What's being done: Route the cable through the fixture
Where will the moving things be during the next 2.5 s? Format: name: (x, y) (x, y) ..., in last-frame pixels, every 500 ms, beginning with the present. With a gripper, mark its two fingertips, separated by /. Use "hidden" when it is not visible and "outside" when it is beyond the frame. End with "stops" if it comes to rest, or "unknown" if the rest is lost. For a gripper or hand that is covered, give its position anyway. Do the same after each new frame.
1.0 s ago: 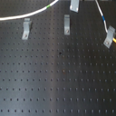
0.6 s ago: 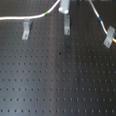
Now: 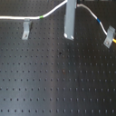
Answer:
white cable with colored bands: (57, 7) (57, 7) (56, 5) (56, 8) (57, 13) (58, 17)
robot gripper: (72, 5)/(72, 2) (73, 6)/(74, 3) (66, 10)/(67, 7) (61, 13)/(62, 10) (59, 18)/(60, 14) (58, 21)/(58, 18)

